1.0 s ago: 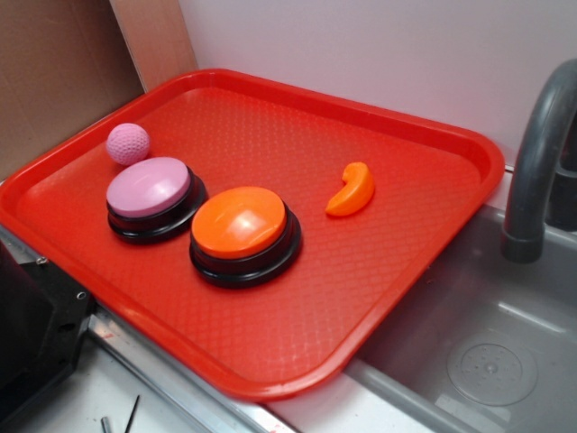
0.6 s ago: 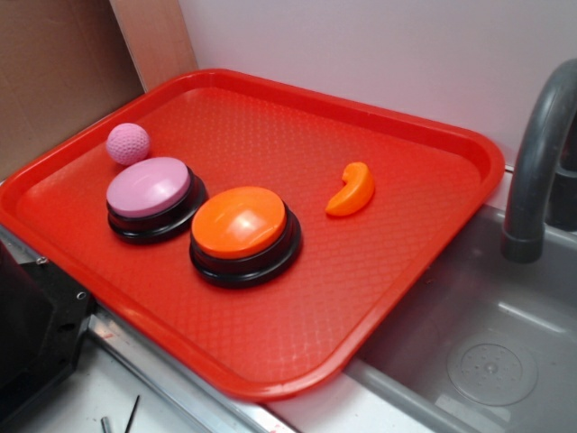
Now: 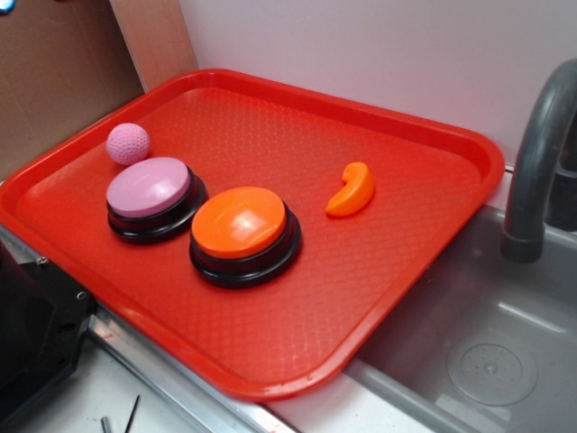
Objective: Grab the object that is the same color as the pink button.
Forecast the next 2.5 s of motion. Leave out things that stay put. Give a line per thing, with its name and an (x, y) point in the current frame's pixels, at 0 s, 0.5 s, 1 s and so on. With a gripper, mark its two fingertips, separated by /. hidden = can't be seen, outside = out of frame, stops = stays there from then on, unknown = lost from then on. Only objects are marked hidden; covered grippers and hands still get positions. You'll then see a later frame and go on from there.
pink golf ball: (128, 144) (128, 144) (128, 144) (127, 145) (120, 147) (137, 124)
robot's right gripper: (8, 12)/outside (59, 71)/(131, 48) (85, 110)/(149, 87) (100, 156)/(160, 138) (108, 156)/(151, 142) (136, 112)/(173, 105)

